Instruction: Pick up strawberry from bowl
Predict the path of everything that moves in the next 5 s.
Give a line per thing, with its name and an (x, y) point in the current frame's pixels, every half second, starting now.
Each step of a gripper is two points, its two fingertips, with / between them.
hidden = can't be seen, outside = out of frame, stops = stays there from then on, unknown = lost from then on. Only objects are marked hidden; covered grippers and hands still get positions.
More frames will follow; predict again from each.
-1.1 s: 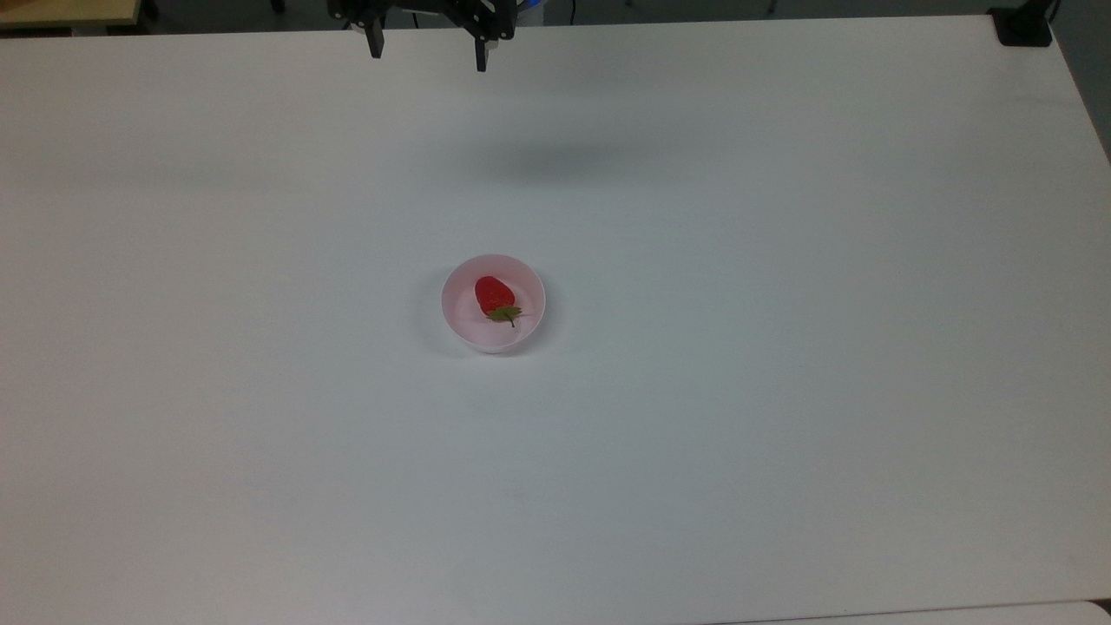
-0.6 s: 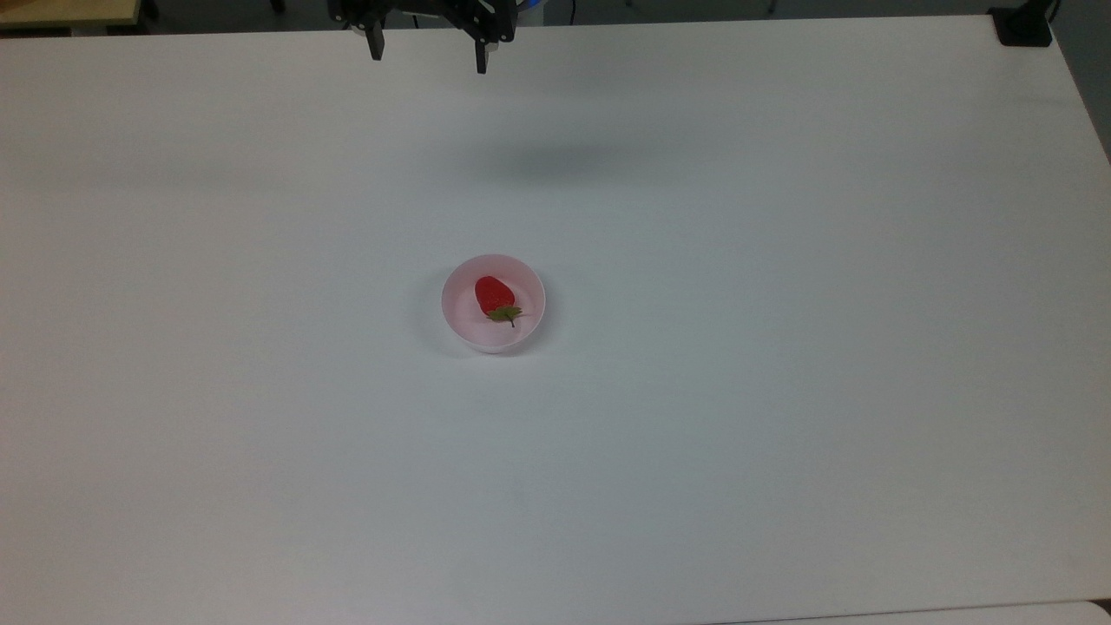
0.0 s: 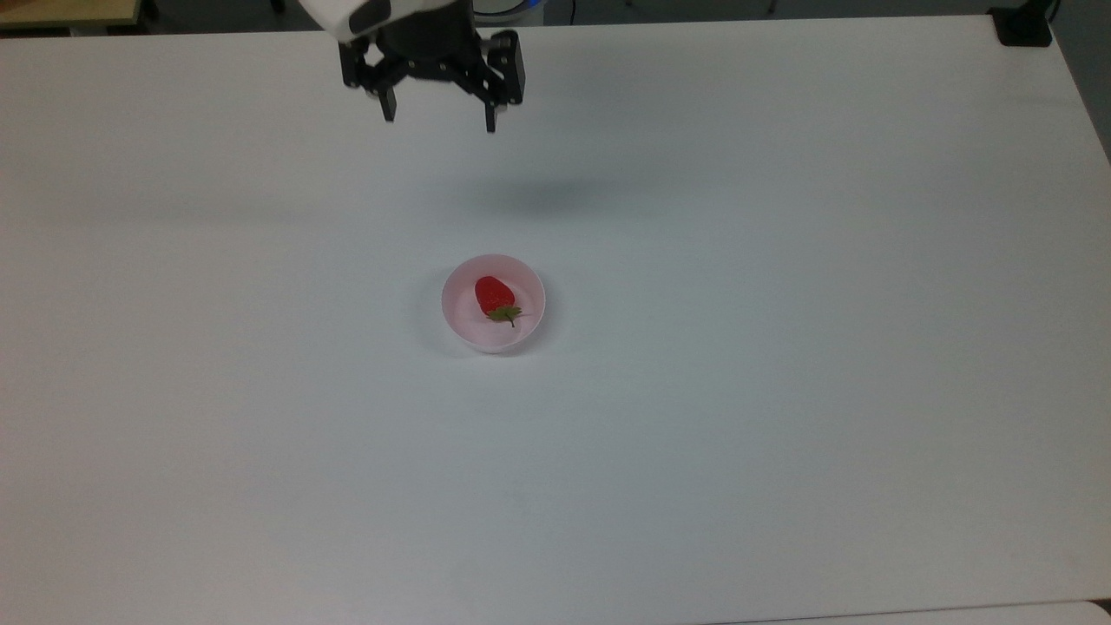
red strawberry: (497, 299) (497, 299) (497, 299) (497, 299) (497, 299) (495, 299) (490, 304) (484, 297) (424, 278) (324, 278) (275, 314)
gripper: (393, 111)/(485, 120) (429, 207)/(516, 209) (458, 266)/(531, 260) (465, 295)/(528, 288) (459, 302)/(521, 294) (461, 305)/(512, 298) (470, 305)/(506, 300) (468, 306)/(502, 301) (421, 275)/(459, 272) (291, 270)/(329, 269) (256, 314)/(302, 314)

